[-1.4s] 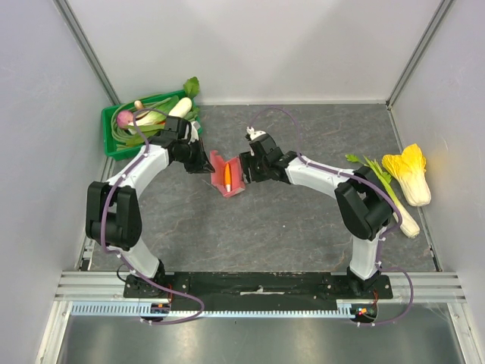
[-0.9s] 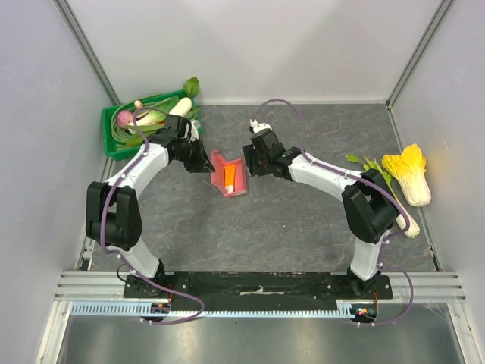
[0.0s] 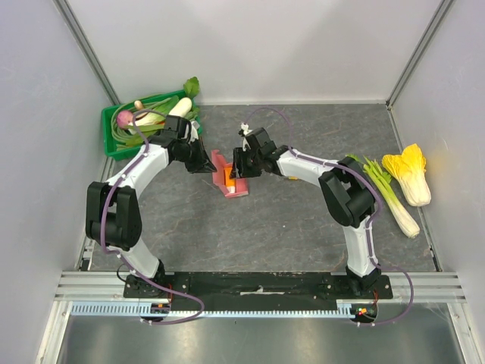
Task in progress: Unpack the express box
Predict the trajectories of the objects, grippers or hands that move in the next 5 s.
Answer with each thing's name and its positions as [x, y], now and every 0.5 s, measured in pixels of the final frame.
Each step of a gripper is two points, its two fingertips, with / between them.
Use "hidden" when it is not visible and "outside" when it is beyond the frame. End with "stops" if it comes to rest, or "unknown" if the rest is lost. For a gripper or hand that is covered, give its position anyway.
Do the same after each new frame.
pink express box: [230, 176] [232, 177] [230, 178] [229, 178] [229, 177] [225, 175] [222, 172] [216, 171] [211, 180] stops
orange tube with white cap: [230, 179] [230, 180] [226, 177] [226, 177] [226, 177] [227, 173] [240, 163] [263, 168] [268, 176] stops
robot's left gripper: [216, 170]/[216, 170] [219, 171]/[219, 171] [219, 170]/[219, 170] [219, 170]/[219, 170] [218, 170]/[218, 170] [213, 170]/[213, 170] [208, 170]/[208, 170] [206, 164]/[207, 164] [204, 167]/[209, 165] [194, 159]/[211, 153] [183, 150]/[202, 144]
robot's right gripper: [231, 178]/[240, 177] [228, 182]/[237, 182] [223, 181]/[228, 180] [223, 183]/[230, 182] [226, 181]/[226, 181] [229, 174]/[229, 174] [238, 159]/[238, 159] [268, 172]/[268, 172] [267, 176]/[276, 177] [269, 164]/[290, 165] [311, 157]/[338, 159]

